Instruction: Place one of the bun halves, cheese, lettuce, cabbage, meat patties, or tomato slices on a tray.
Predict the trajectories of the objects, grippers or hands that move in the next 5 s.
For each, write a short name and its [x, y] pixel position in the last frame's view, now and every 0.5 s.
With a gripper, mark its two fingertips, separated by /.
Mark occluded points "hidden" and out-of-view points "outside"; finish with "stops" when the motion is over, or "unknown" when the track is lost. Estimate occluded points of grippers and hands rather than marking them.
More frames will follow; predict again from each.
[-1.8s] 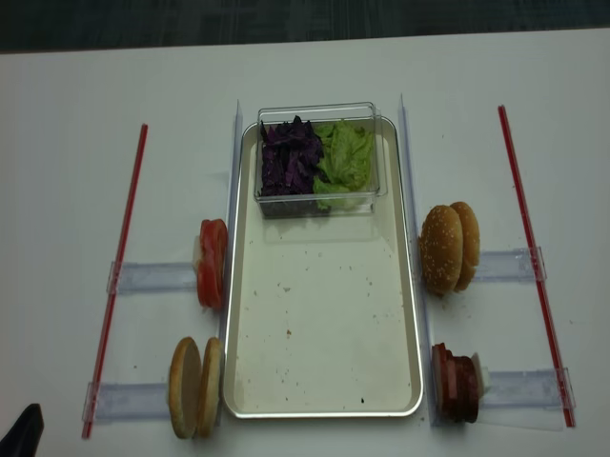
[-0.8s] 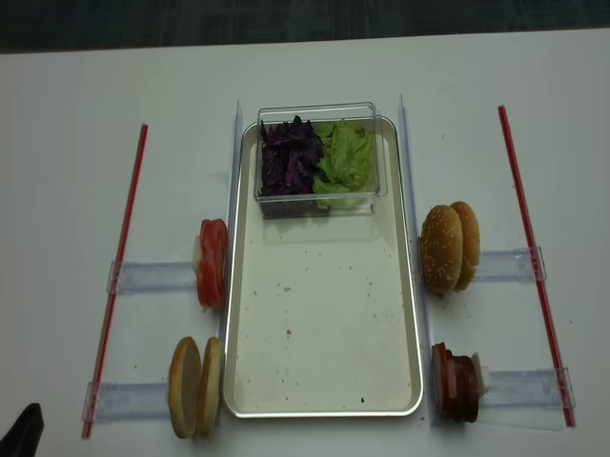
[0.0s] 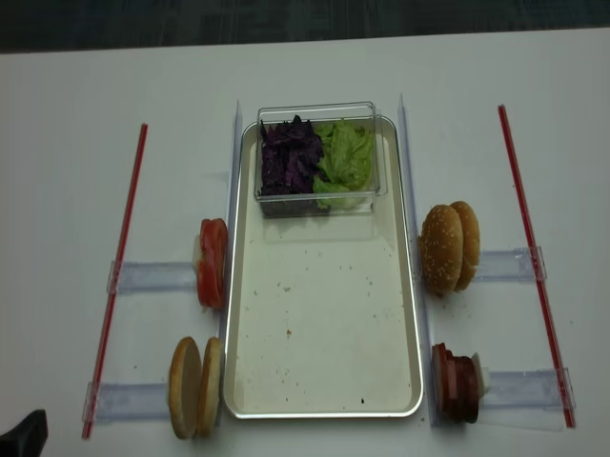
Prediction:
robot's left gripper: outside outside/[23, 420] outside/[37, 380] outside/[36, 371] [21, 386]/[86, 376] [108, 378]/[174, 371] [184, 370]/[250, 363] [189, 364]/[252, 356] [201, 360]/[262, 354] [199, 377]/[256, 371] [191, 379]/[238, 373]

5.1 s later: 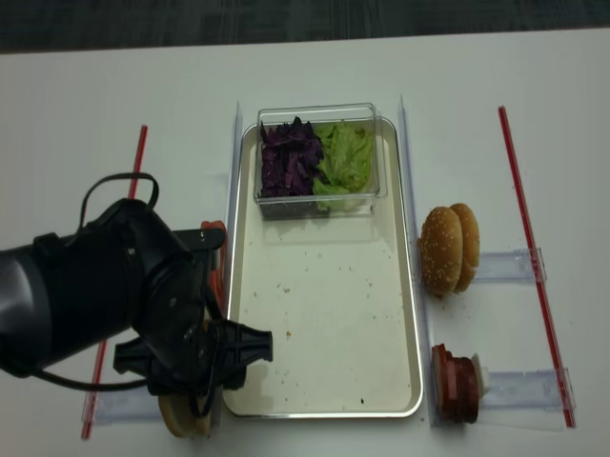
plain bottom bun half: [206, 387] [206, 388] [205, 388] [205, 388] [200, 369] [187, 333] [189, 288] [170, 272] [170, 254] [224, 227] [300, 180]
robot's left gripper: [191, 380]/[236, 374] [196, 376]/[224, 373] [204, 375]/[211, 374] [203, 377]/[208, 376] [200, 360]/[205, 359] [179, 313]/[184, 313] [179, 270]/[184, 269] [147, 252]/[151, 252] [152, 243]/[155, 243] [229, 216]/[232, 216] [341, 154]/[344, 152]

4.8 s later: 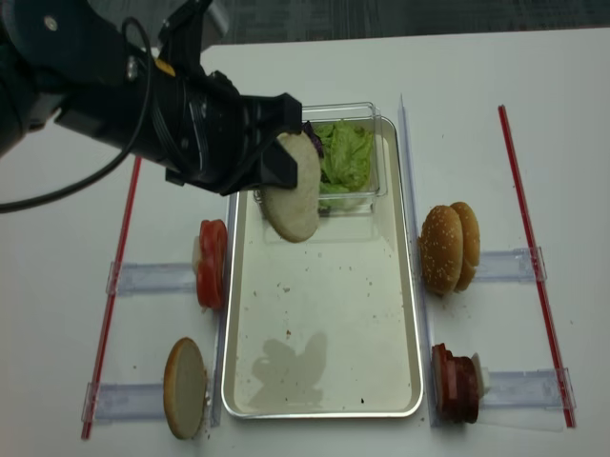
plain bottom bun half: [291, 186] [319, 170] [324, 210] [323, 247] [324, 268] [323, 288] [321, 293] [318, 294] [315, 298] stops
robot's left gripper: [317, 173]/[320, 172] [356, 159]/[359, 157] [359, 201]/[361, 200] [357, 240]/[359, 239] [362, 258]/[364, 257] [354, 288]/[356, 288] [354, 281]/[356, 280] [349, 282]/[360, 277] [338, 290]/[350, 285] stops

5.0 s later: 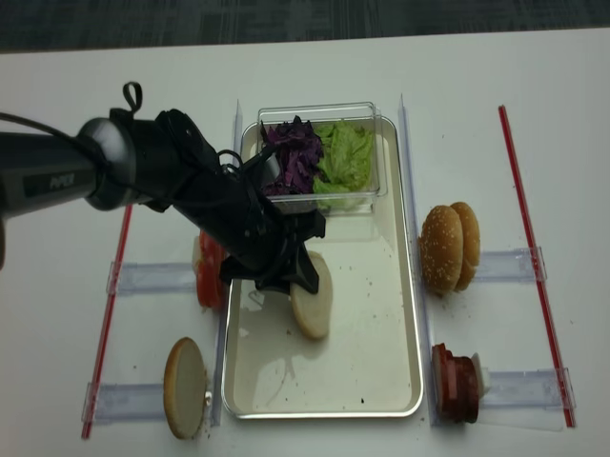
plain bottom bun half: [312, 294] [309, 288] [306, 282] [306, 279] [308, 281] [306, 286] [302, 292] stops
robot's left gripper: [335, 288]/[348, 283] [336, 289]/[348, 284] [335, 288]/[349, 283] [321, 271]/[336, 265] [316, 277]/[330, 271] [300, 260]/[315, 254] [283, 236]/[297, 229] [282, 240]/[297, 233] [241, 226]/[258, 221] [124, 223]/[158, 220] [58, 224]/[103, 219]

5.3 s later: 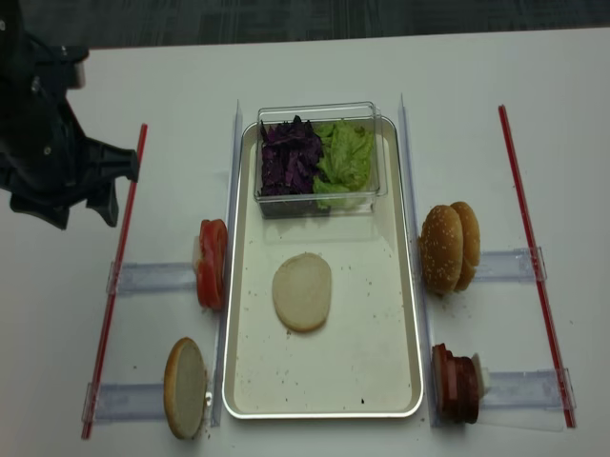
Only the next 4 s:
robot's left gripper: [23, 225]/[69, 220] outside/[35, 202] outside/[7, 248] outside outside outside outside outside outside

